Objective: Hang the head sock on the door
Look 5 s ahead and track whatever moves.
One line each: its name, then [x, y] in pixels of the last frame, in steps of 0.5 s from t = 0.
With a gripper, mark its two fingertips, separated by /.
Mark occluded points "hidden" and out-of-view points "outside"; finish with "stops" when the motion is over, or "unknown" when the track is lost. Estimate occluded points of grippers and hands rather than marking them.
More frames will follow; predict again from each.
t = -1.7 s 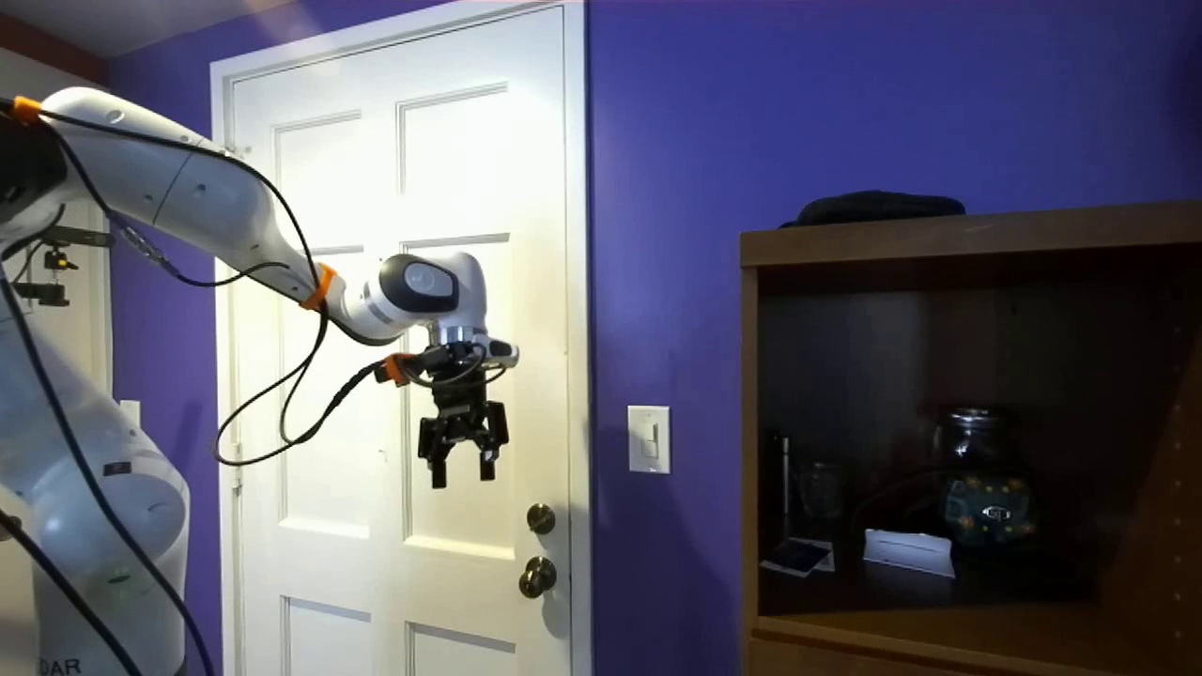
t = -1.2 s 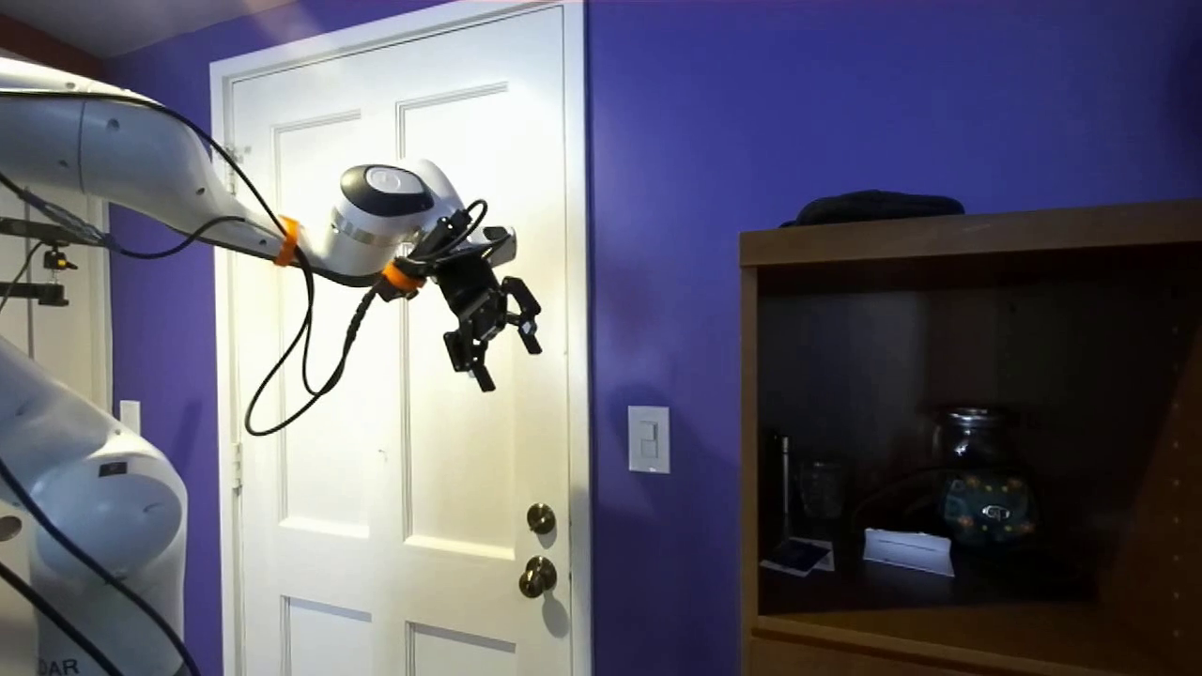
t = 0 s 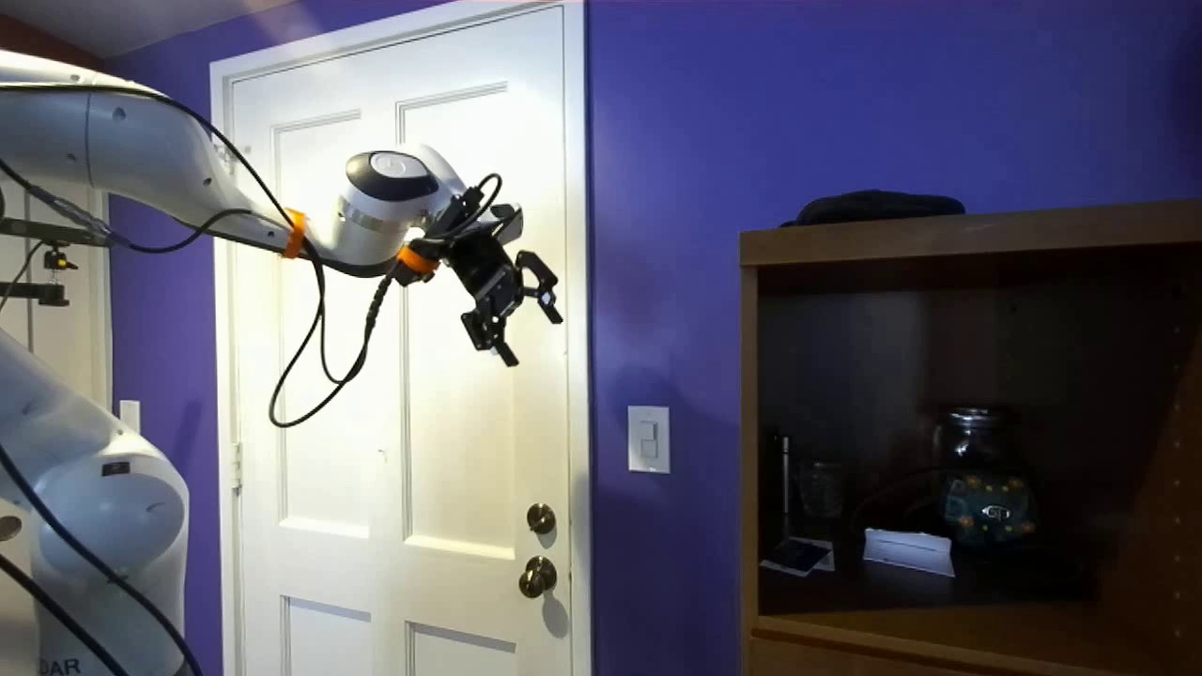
gripper: [561, 318]/[521, 359] [625, 195]/[593, 250] [636, 188]/[605, 243] [677, 152]/[643, 210] [727, 150]/[681, 205] [745, 145]/[699, 200] [761, 154]/[712, 207] [792, 154]/[737, 209] [832, 168]/[773, 224] [815, 214]/[783, 238] [785, 225]/[784, 225]

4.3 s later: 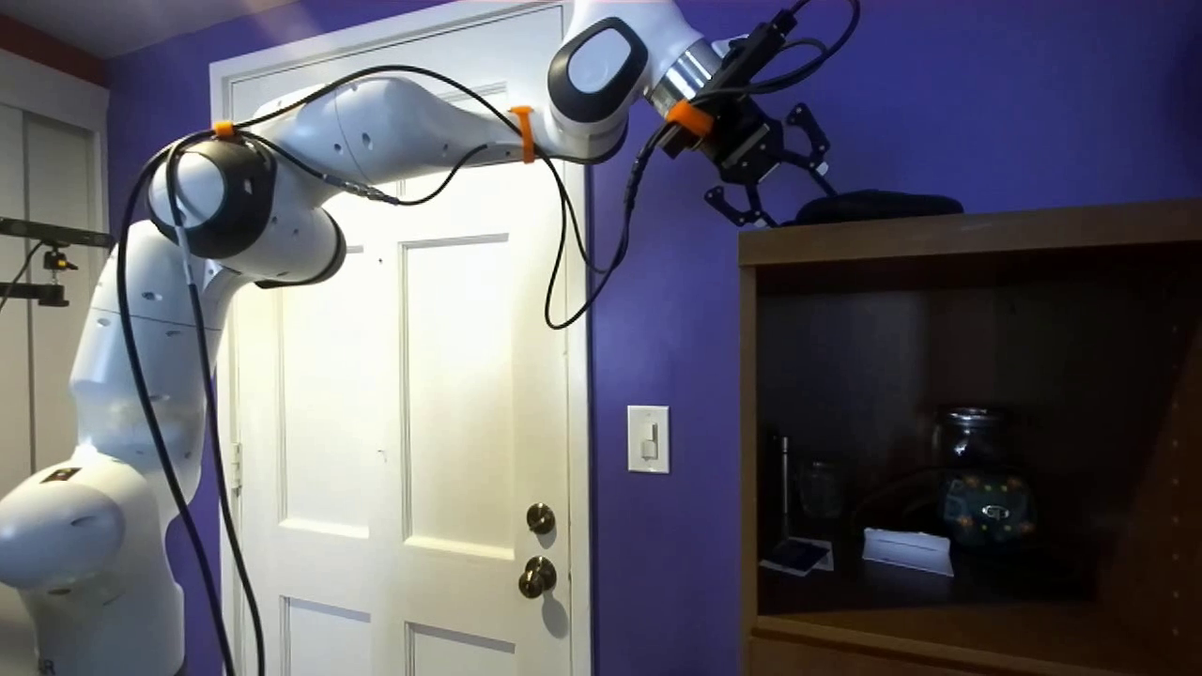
black beanie hat: [877, 214] [877, 214] [877, 214] [876, 214] [868, 216] [822, 223] [737, 243] [678, 273] [651, 307] [623, 341] [567, 367]
gripper: [832, 193]/[787, 232] [789, 228]/[775, 237] [799, 205]/[790, 211] [832, 205]/[787, 237] [822, 224]/[794, 242] [766, 241]/[762, 243] [691, 235]/[688, 236] [637, 268]/[633, 268] [621, 296]/[617, 295] [619, 297]/[616, 297] [570, 326]/[567, 326]

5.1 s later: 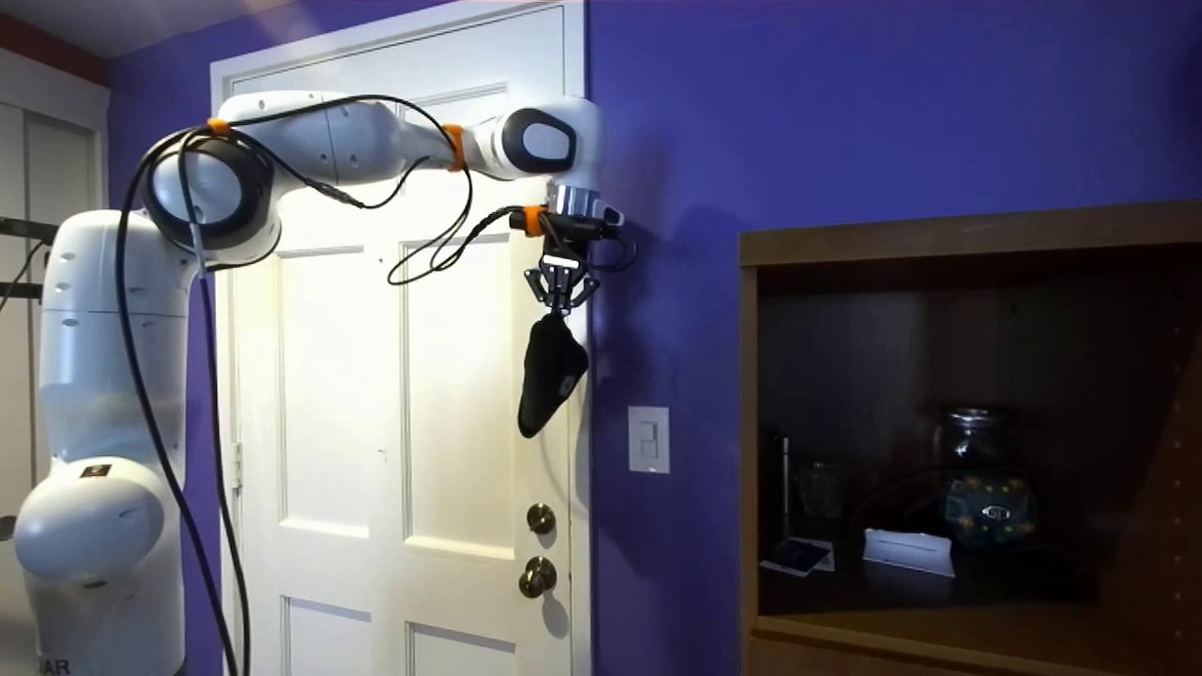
black beanie hat: [550, 374] [527, 401] [504, 427] [480, 454] [443, 484] [407, 500] [407, 502] [391, 504] [377, 500] [370, 489] [365, 483]
gripper: [558, 331]/[555, 330] [513, 372]/[510, 371] [493, 395]/[490, 394] [475, 408]/[472, 407] [441, 438]/[438, 437] [408, 459]/[405, 458] [409, 459]/[406, 458] [393, 465]/[390, 465] [375, 464]/[372, 464] [370, 448]/[367, 448] [363, 445]/[360, 446]

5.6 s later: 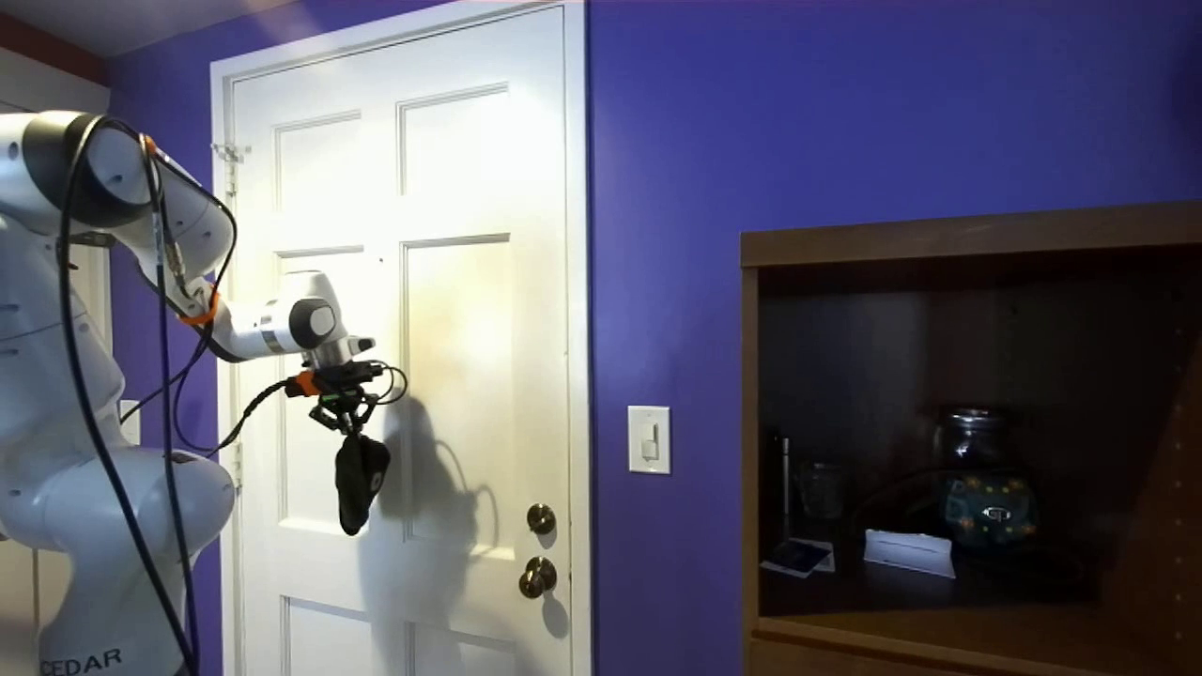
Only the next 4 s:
black beanie hat: [361, 481] [372, 487] [373, 493] [364, 498] stops
gripper: [359, 442]/[356, 442] [369, 448]/[366, 448] [372, 461]/[369, 462] [380, 461]/[364, 465] [390, 454]/[353, 463] [394, 444]/[352, 453] [384, 414]/[342, 421] [378, 377]/[338, 379] [375, 353]/[339, 351]

